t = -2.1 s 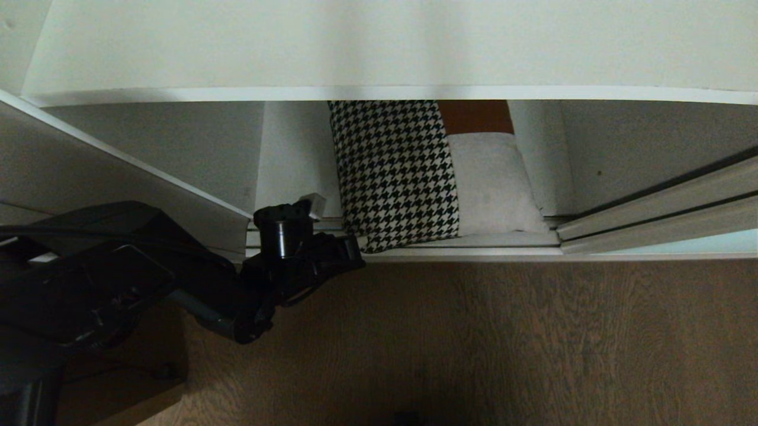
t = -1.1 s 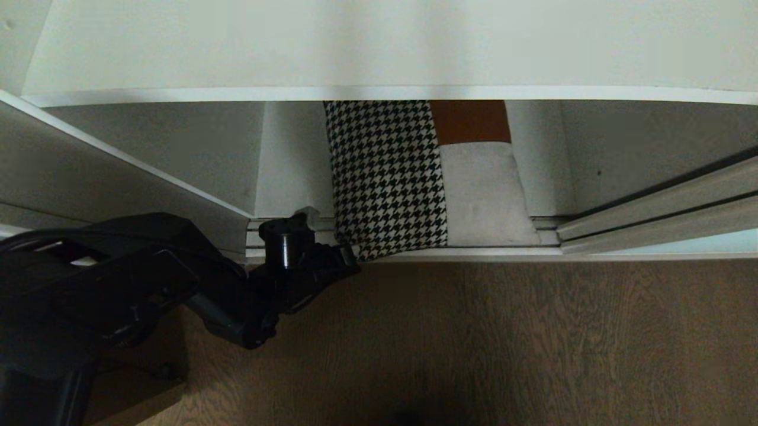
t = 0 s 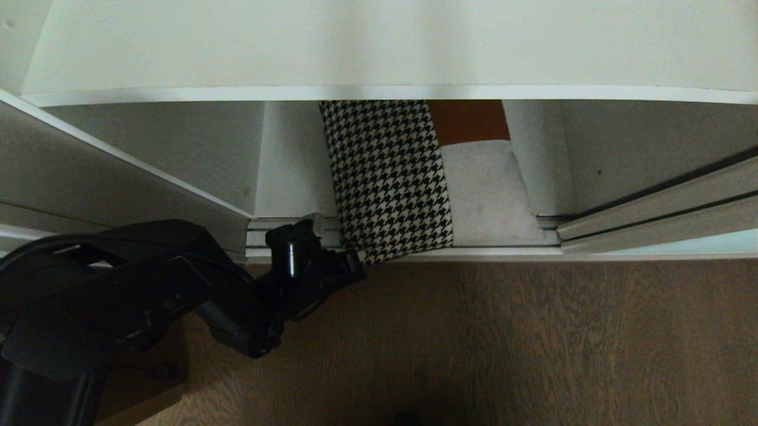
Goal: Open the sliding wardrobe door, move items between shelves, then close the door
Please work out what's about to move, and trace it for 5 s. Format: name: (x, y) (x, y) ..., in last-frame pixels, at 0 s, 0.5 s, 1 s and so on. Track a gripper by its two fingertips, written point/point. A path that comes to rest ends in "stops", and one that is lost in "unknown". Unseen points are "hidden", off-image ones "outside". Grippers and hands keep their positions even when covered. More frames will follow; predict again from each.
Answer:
robot's left gripper: (358, 254)/(360, 254) (358, 253)/(360, 252) (358, 252)/(360, 252) (358, 253)/(360, 252) (361, 257)/(363, 256) (366, 261)/(368, 260) (369, 261)/(371, 261) (375, 265)/(377, 264) (370, 271)/(372, 271) (357, 267)/(359, 267) (344, 259)/(346, 258)
robot's right gripper: outside (644, 398)/(645, 399) (574, 329)/(574, 329) (542, 299)/(543, 299) (535, 286)/(535, 286) (528, 282)/(528, 282) (525, 285)/(525, 285) (511, 288)/(529, 294) (505, 282)/(533, 292) (504, 276)/(536, 287) (509, 274)/(542, 286)

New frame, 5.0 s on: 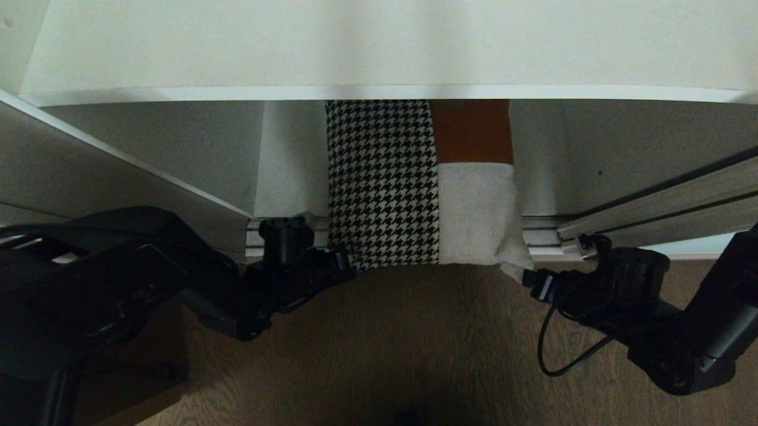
robot's left gripper: (344, 259)/(346, 258) (341, 256)/(343, 256) (340, 257)/(343, 256) (341, 256)/(343, 256) (341, 257)/(343, 257) (341, 258)/(343, 257) (341, 257)/(343, 257) (341, 257)/(343, 257) (341, 258)/(344, 257) (340, 250)/(342, 249) (335, 246)/(338, 245)
robot's right gripper: (509, 274)/(542, 286) (505, 281)/(538, 293) (494, 274)/(524, 288) (491, 277)/(521, 289) (497, 274)/(527, 287) (500, 268)/(530, 281) (506, 270)/(527, 280) (516, 277)/(517, 277) (516, 280)/(517, 280) (518, 287)/(519, 287) (524, 288)/(525, 288)

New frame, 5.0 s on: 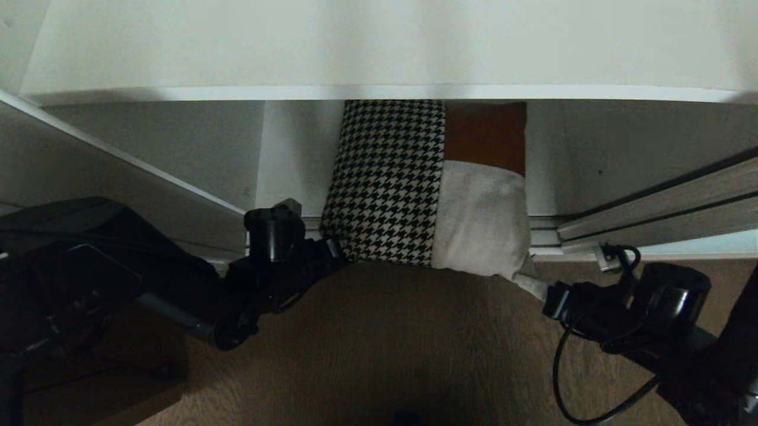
houndstooth patchwork pillow: (430, 183) (434, 185) (435, 187) (441, 189) (448, 193) (455, 201) (458, 207) (460, 214) (461, 221) (462, 227) (462, 234)
robot's left gripper: (335, 246)/(338, 245) (330, 236)/(333, 235) (325, 223)/(328, 222) (328, 212)/(330, 211) (332, 200)/(336, 200) (334, 200)/(337, 199) (354, 209)/(358, 209) (360, 209)/(364, 209) (357, 206)/(360, 206) (358, 212)/(361, 211) (358, 213)/(362, 213)
robot's right gripper: (524, 288)/(525, 288) (540, 281)/(540, 281) (551, 270)/(551, 270) (567, 258)/(567, 258) (580, 254)/(581, 254) stops

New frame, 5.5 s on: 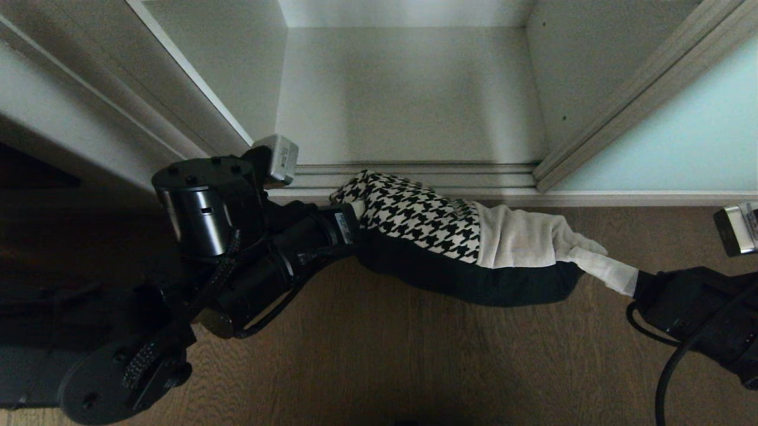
houndstooth patchwork pillow: (462, 241) (463, 244) (464, 251) (463, 252) (462, 255) (461, 258) (460, 266) (457, 275) (456, 281) stops
robot's right gripper: (578, 257)/(578, 257) (578, 256)/(579, 256) (579, 253)/(580, 254) (581, 245)/(582, 245) stops

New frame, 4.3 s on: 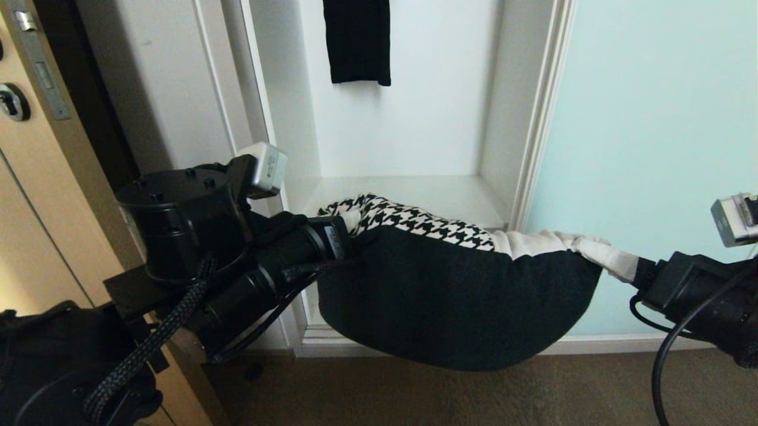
houndstooth patchwork pillow: (456, 284) (456, 286) (456, 286) (455, 290) (455, 285) (448, 257) (443, 192) (417, 167) (403, 176) (406, 202) (408, 211)
robot's left gripper: (347, 213)/(350, 213) (345, 215)/(349, 215) (346, 214)/(349, 214) (346, 216)/(349, 215) (346, 217)/(349, 217) (335, 176)/(338, 175) (312, 105)/(316, 103) (310, 106)/(313, 105) (314, 135)/(316, 134) (323, 198)/(324, 198) (325, 235)/(327, 235)
robot's right gripper: (582, 245)/(582, 246) (581, 244)/(582, 245) (581, 244)/(582, 245) (581, 244)/(582, 245) (581, 243)/(582, 243) (583, 206)/(583, 207) (605, 92)/(606, 93) (541, 77)/(541, 78) (499, 131)/(500, 131) (496, 189)/(496, 190) (509, 206)/(510, 206)

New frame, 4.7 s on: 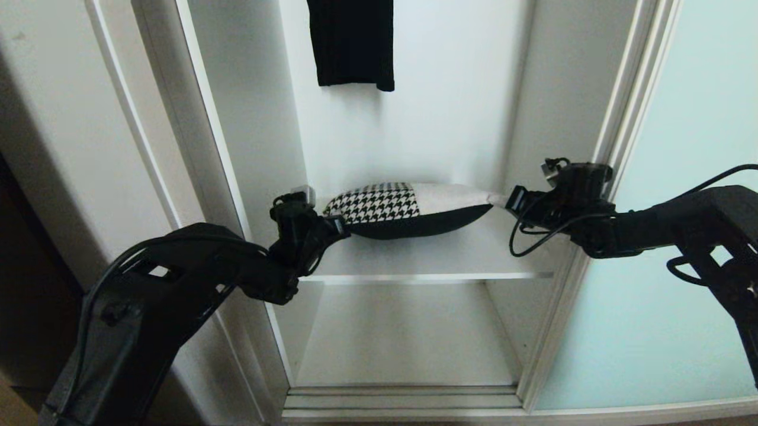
robot's left gripper: (325, 214)/(327, 214) (323, 234)/(326, 234) (317, 236)/(319, 236) (317, 241)/(320, 241) (300, 235)/(324, 230) (315, 243)/(348, 238) (336, 249)/(361, 246) (348, 249)/(348, 249) (344, 242)/(345, 242) (332, 220)/(332, 220) (285, 194)/(286, 193)
robot's right gripper: (503, 198)/(503, 199) (510, 214)/(511, 214) (500, 235)/(501, 235) (499, 242)/(500, 242) (499, 240)/(500, 240) (491, 236)/(492, 236) (490, 230)/(491, 230) (485, 228)/(496, 233) (485, 224)/(507, 232) (486, 215)/(515, 222) (505, 219)/(530, 225)

